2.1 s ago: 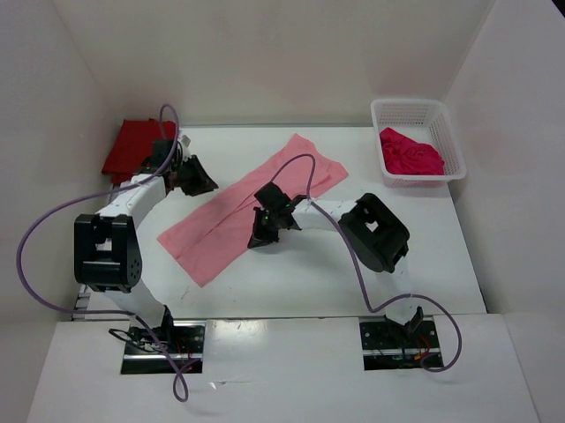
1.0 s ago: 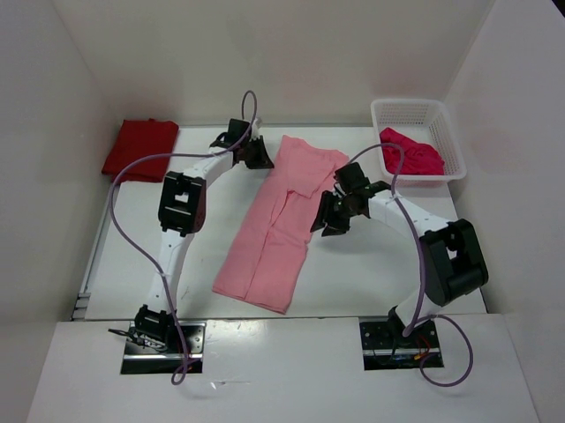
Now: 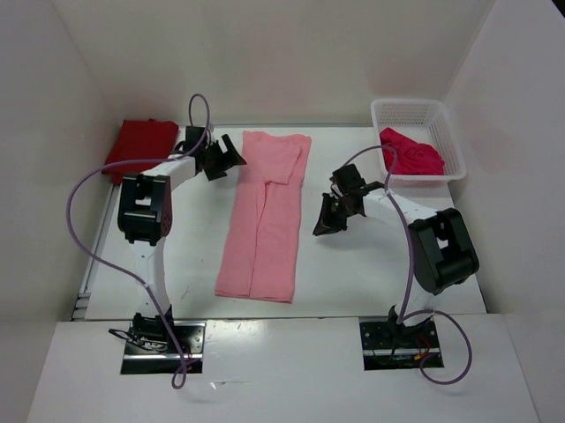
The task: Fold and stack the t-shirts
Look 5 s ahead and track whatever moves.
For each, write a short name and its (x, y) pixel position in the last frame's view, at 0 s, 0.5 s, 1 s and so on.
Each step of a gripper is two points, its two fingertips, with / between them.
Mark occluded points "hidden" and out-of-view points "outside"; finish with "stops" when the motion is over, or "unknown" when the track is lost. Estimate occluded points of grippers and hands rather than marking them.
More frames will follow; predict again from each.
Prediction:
pink t-shirt: (266, 216) (268, 214) (269, 213) (269, 213) (269, 214) (271, 218) (273, 211) (274, 195) (275, 190) stops
robot's left gripper: (227, 173)/(244, 163) (216, 237)/(222, 234) (225, 257)/(233, 252) (219, 278)/(234, 271) (222, 294)/(232, 289) (233, 295)/(233, 295) (236, 278)/(236, 278) (238, 218)/(238, 218) (244, 192)/(245, 191) (239, 186)/(246, 181) (250, 228)/(256, 224)
robot's right gripper: (314, 233)/(314, 233) (291, 261)/(299, 263) (297, 253)/(305, 255) (297, 279)/(309, 282) (300, 290)/(306, 292) (302, 294)/(302, 294) (299, 290)/(299, 290) (307, 220)/(307, 220) (311, 201)/(311, 201) (309, 187)/(309, 187) (275, 214)/(275, 214)

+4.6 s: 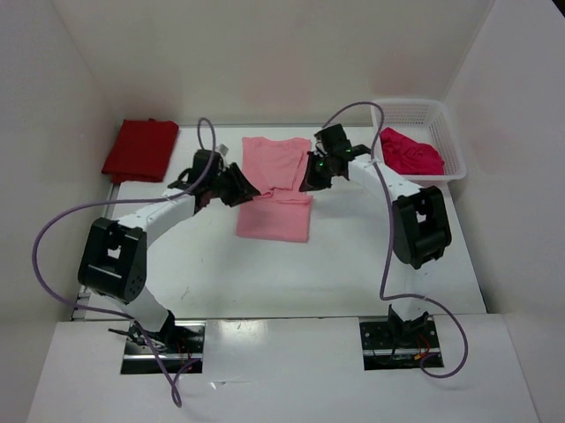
pink t-shirt: (275, 189) (275, 189) (275, 189) (275, 189) (275, 189) (275, 190) (271, 209) (271, 218) (271, 200) stops
robot's left gripper: (252, 197)/(258, 193) (249, 235)/(255, 231) (247, 238)/(254, 233) (237, 234)/(246, 228) (236, 236)/(244, 230) (240, 232)/(240, 232) (234, 251)/(234, 251) (234, 237)/(234, 237) (241, 170)/(241, 170) (225, 166)/(235, 157) (242, 182)/(251, 175)
robot's right gripper: (300, 191)/(300, 191) (275, 213)/(275, 213) (277, 195)/(277, 195) (281, 177)/(281, 177) (302, 238)/(311, 241) (301, 238)/(301, 238) (308, 259)/(308, 259) (309, 241)/(309, 241) (306, 177)/(306, 177) (304, 163)/(309, 165) (290, 172)/(294, 174)

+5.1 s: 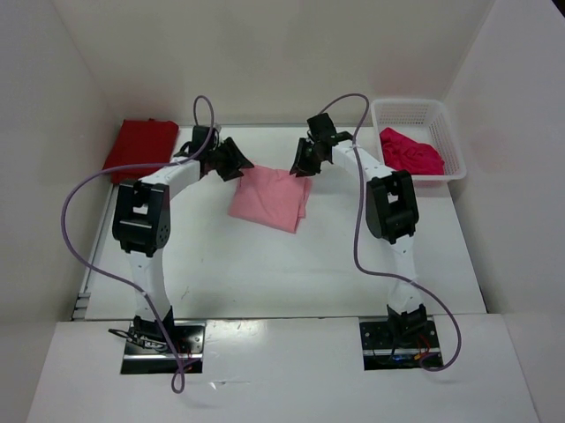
pink t-shirt: (271, 197) (272, 197) (273, 197) (273, 197) (273, 197) (269, 203) (267, 205) stops
robot's left gripper: (244, 174)/(253, 166) (246, 166)/(254, 159) (237, 175)/(243, 170) (231, 200)/(243, 193) (239, 203)/(239, 203) (236, 218)/(236, 218) stops
robot's right gripper: (291, 174)/(295, 175) (299, 190)/(299, 190) (295, 176)/(295, 176) (272, 165)/(281, 167) (276, 171)/(283, 172) (286, 174)/(286, 174) (293, 179)/(301, 181) (292, 174)/(300, 176) (288, 170)/(295, 173) (289, 174)/(289, 174) (294, 174)/(294, 174)

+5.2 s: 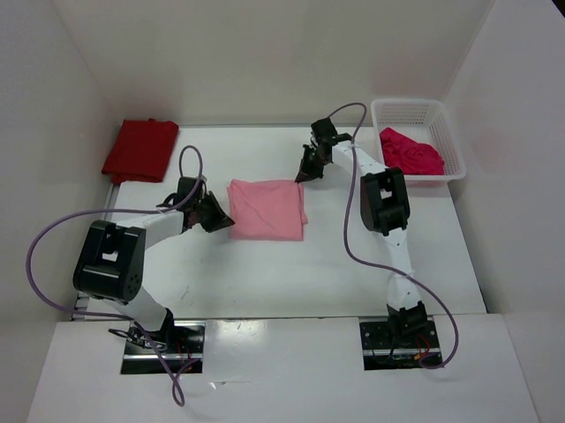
pink t-shirt: (267, 210) (267, 210) (267, 210) (267, 210) (266, 211) (269, 210) (274, 197) (216, 171) (147, 156) stops
robot's left gripper: (233, 222)/(233, 222) (217, 217)/(225, 210) (254, 197)/(257, 195) (250, 208)/(255, 204) (236, 215)/(251, 204) (227, 219)/(242, 208) (257, 194)/(257, 194) (198, 112)/(198, 112) (158, 209)/(162, 185) (220, 205)/(229, 196) (247, 229)/(254, 224)
robot's right gripper: (297, 181)/(297, 181) (294, 178)/(301, 181) (301, 172)/(301, 172) (294, 216)/(294, 216) (292, 213)/(299, 216) (300, 191)/(313, 196) (307, 196)/(320, 202) (316, 204)/(329, 210) (313, 207)/(326, 213) (290, 236)/(290, 236) (350, 155)/(350, 155)

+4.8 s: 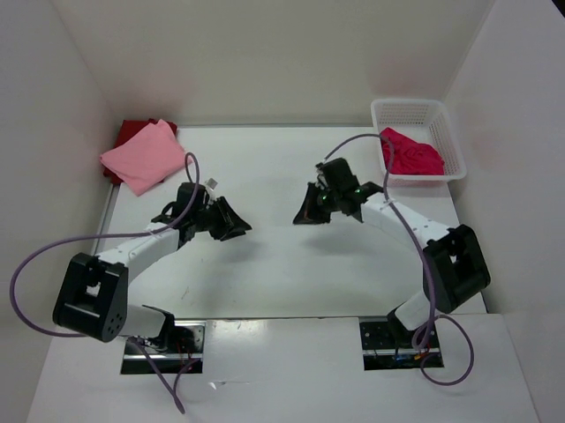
crimson t-shirt with white tag: (410, 154) (410, 154) (409, 154) (408, 154) (398, 143) (334, 117) (261, 201) (267, 226) (267, 229) (267, 230) (269, 215)
robot's left gripper: (245, 231)/(250, 227) (250, 227)/(259, 221) (251, 230)/(261, 225) (248, 230)/(259, 223) (247, 226)/(258, 220) (223, 201)/(233, 191) (194, 209)/(202, 194) (203, 214)/(213, 206) (211, 237)/(229, 228) (215, 243)/(227, 236) (220, 226)/(220, 226)
robot's right gripper: (295, 220)/(295, 220) (404, 136)/(404, 136) (388, 150)/(399, 160) (386, 157)/(386, 157) (403, 120)/(403, 120) (339, 25)/(339, 25) (314, 117)/(314, 117) (324, 187)/(324, 187) (278, 244)/(295, 245) (286, 254)/(290, 255) (290, 225)/(290, 225)

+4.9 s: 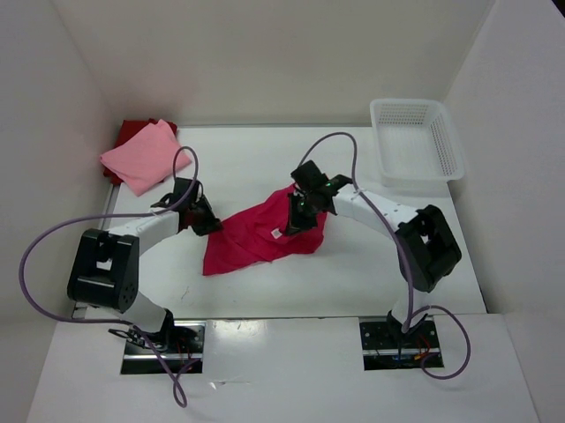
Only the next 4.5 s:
crimson t-shirt with white tag: (267, 232) (276, 146) (250, 186) (266, 203) (267, 204) (268, 205) (269, 205) (267, 208) (264, 214) (260, 219)
robot's left gripper: (221, 227)/(221, 227) (200, 151)/(200, 151) (180, 150)/(181, 148) (198, 189)/(214, 172) (267, 161)/(281, 159) (272, 177)/(281, 176) (270, 179)/(280, 179) (269, 180)/(269, 180) (211, 183)/(211, 183) (191, 213)/(191, 213)
robot's right gripper: (287, 234)/(287, 234) (290, 96)/(290, 96) (344, 205)/(344, 205) (351, 223)/(357, 227) (341, 214)/(346, 217) (340, 211)/(346, 215) (339, 211)/(345, 215) (337, 214)/(346, 219) (324, 217)/(336, 223) (299, 217)/(312, 222)

